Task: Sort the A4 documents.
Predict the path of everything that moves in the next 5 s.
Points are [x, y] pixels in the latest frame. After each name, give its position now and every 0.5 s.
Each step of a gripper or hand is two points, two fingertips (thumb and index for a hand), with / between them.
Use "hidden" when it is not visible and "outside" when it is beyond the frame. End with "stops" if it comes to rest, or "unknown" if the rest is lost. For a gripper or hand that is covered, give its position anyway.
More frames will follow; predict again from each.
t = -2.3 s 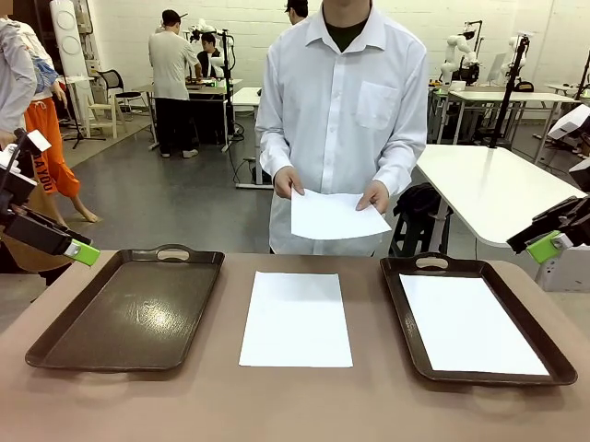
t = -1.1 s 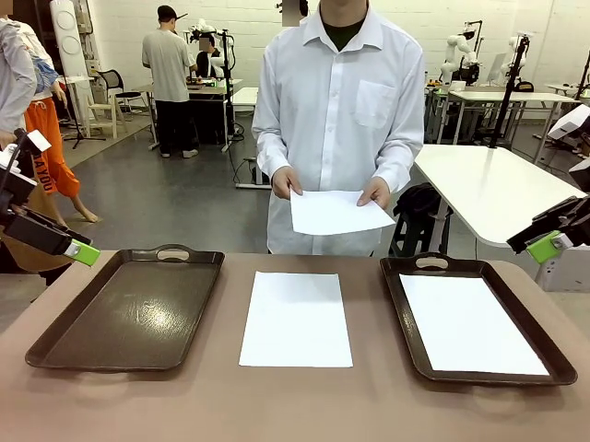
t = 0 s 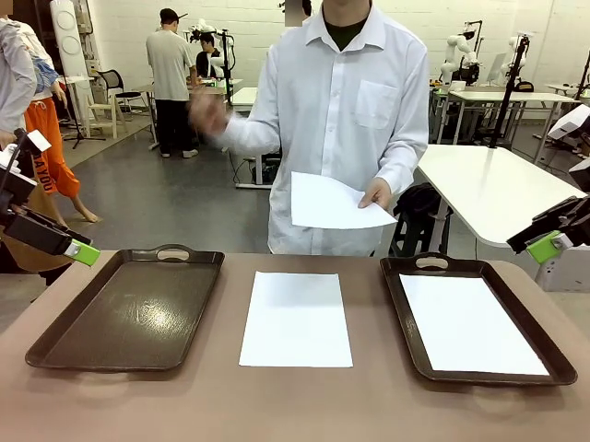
white paper sheet: [336, 204] [337, 207] [336, 215] [328, 216] [322, 216] [318, 216] [316, 215] [311, 211] [305, 212] stops
hand on the left: [209, 108]/[198, 90] [190, 230]/[159, 243] [185, 228]/[155, 242] [182, 229]/[153, 245] stops
hand on the right: [360, 206]/[372, 211] [362, 207]/[375, 212] [360, 212]/[373, 215] [352, 212]/[366, 215] [347, 213]/[361, 216] [343, 213]/[358, 216] [342, 211]/[357, 215] [338, 208]/[353, 213] stops
robot's left gripper: [97, 259]/[90, 247] [97, 259]/[90, 247] [97, 259]/[90, 247] [101, 261]/[96, 253] [149, 231]/[141, 247] [205, 218]/[194, 245] [235, 202]/[228, 233] [263, 198]/[256, 230] [272, 196]/[266, 228] [280, 189]/[275, 223] [285, 194]/[282, 222]

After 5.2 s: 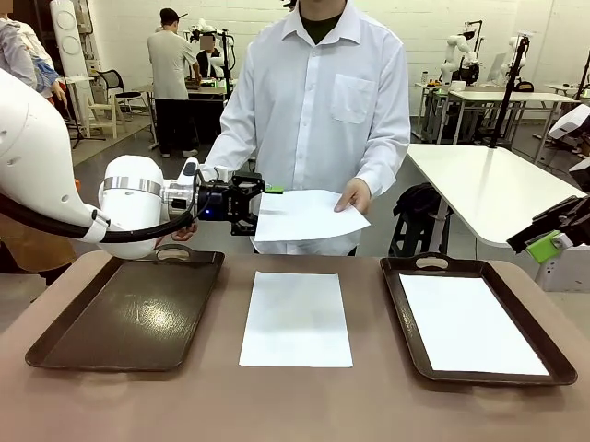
white paper sheet: [306, 216] [306, 215] [304, 213] [305, 217] [302, 221] [295, 223] [280, 224] [244, 239] [195, 265] [177, 270] [168, 285]
hand on the right: [336, 210]/[350, 214] [335, 210]/[350, 213] [335, 209]/[350, 213] [340, 212]/[352, 219] [341, 212]/[345, 218] [343, 219]/[340, 223] [355, 252]/[359, 255] [351, 253]/[356, 257] stops
robot's left gripper: [285, 198]/[283, 218] [285, 206]/[284, 209] [284, 206]/[284, 206] [284, 204]/[284, 204] [284, 204]/[284, 205] [284, 204]/[284, 205] [276, 208]/[276, 209] [235, 217]/[235, 217] [194, 236]/[194, 237] [175, 241]/[175, 242] [161, 258]/[160, 258]

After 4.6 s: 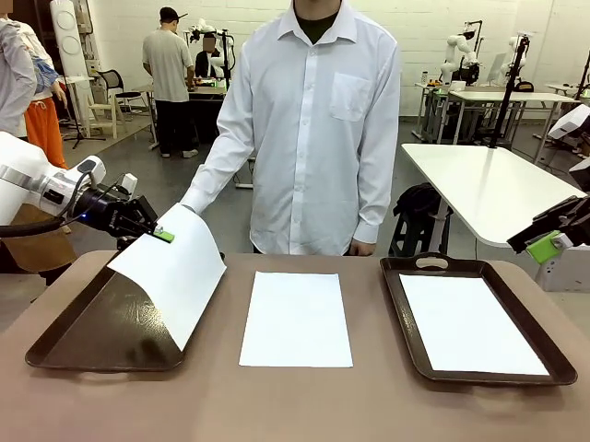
white paper sheet: [174, 271] [166, 289] [160, 295] [156, 301] [154, 304] [150, 305] [147, 306] stops
hand on the left: [182, 231]/[151, 249] [182, 229]/[152, 248] [182, 230]/[152, 247] [182, 230]/[152, 247] [182, 230]/[152, 247] [195, 232]/[170, 246] [227, 236]/[216, 243] [246, 242]/[243, 245] [248, 249]/[242, 252] stops
robot's left gripper: [172, 242]/[172, 243] [158, 262]/[158, 262] [148, 273]/[148, 273] [141, 286]/[141, 286] [135, 288]/[135, 288] [134, 289]/[125, 293] [138, 279]/[111, 291] [137, 273]/[102, 286] [141, 270]/[106, 285] [140, 271]/[105, 286] [141, 260]/[106, 270]

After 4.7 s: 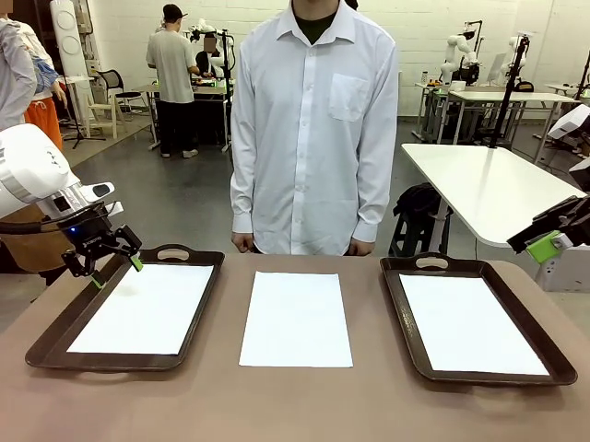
hand on the left: [251, 248]/[245, 251] [249, 248]/[244, 252] [248, 249]/[243, 252] [248, 249]/[242, 252] [248, 250]/[242, 252] [248, 251]/[242, 253] [247, 251]/[241, 254] [246, 231]/[239, 237] [263, 271]/[247, 278] [268, 274]/[254, 276] [259, 272]/[251, 271]
hand on the right: [350, 253]/[356, 256] [349, 253]/[355, 256] [349, 253]/[354, 256] [348, 253]/[354, 256] [349, 253]/[354, 257] [350, 254]/[355, 258] [352, 254]/[357, 258] [348, 253]/[354, 257] [331, 230]/[336, 235] [328, 232]/[334, 237] [326, 232]/[333, 237]
robot's left gripper: [140, 271]/[105, 286] [148, 224]/[113, 224] [158, 172]/[133, 158] [101, 208]/[93, 195] [99, 198]/[88, 186] stops

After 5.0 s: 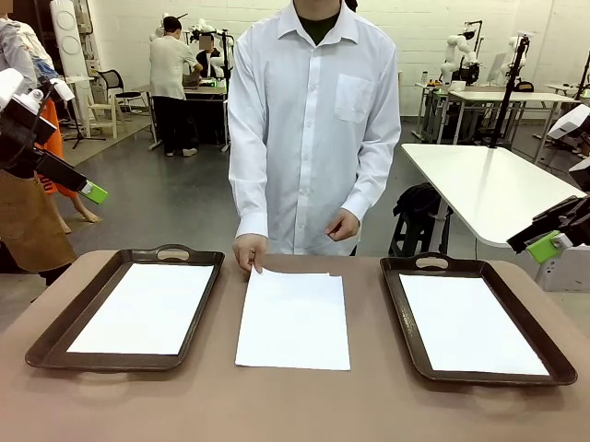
white paper sheet: [290, 319] [294, 274] [315, 226] [315, 225] [315, 221] [318, 216] [321, 211] [319, 212] [315, 215] [311, 219] [309, 218]
hand on the left: [259, 272]/[251, 271] [253, 229]/[248, 235] [271, 207]/[265, 211] [276, 206]/[270, 211] [271, 207]/[264, 213] [239, 216]/[222, 224] [207, 226]/[180, 235] [199, 227]/[170, 239] stops
hand on the right: [326, 232]/[333, 237] [339, 228]/[332, 250] [337, 211]/[348, 217] [343, 213]/[354, 216] [346, 212]/[357, 215] [350, 211]/[361, 214] [354, 209]/[365, 213] [351, 210]/[362, 213] [346, 210]/[357, 213] [340, 211]/[352, 214] [338, 210]/[350, 213]
robot's left gripper: [104, 199]/[89, 188] [104, 199]/[89, 188] [104, 199]/[89, 188] [104, 199]/[89, 188] [104, 199]/[89, 188] [104, 199]/[89, 188] [104, 199]/[89, 188] [104, 199]/[89, 188] [104, 199]/[89, 188] [109, 204]/[94, 195] [169, 205]/[153, 212]

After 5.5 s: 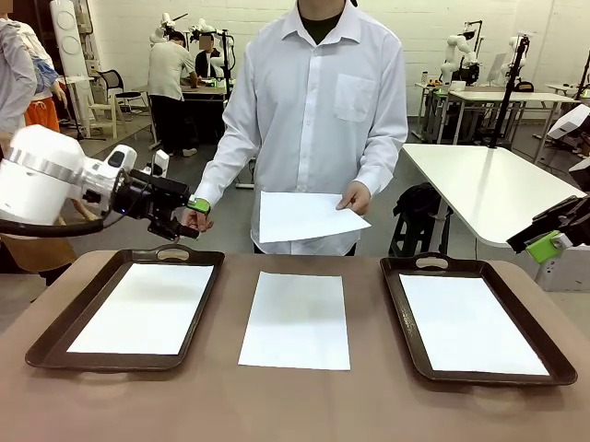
robot's left gripper: [209, 212]/[201, 236] [223, 195]/[220, 226] [245, 199]/[242, 231] [261, 197]/[257, 230] [275, 199]/[272, 233] [282, 197]/[281, 232] [285, 197]/[282, 232] [280, 191]/[278, 226] [286, 195]/[286, 224] [286, 203]/[285, 216] [285, 209]/[285, 211]

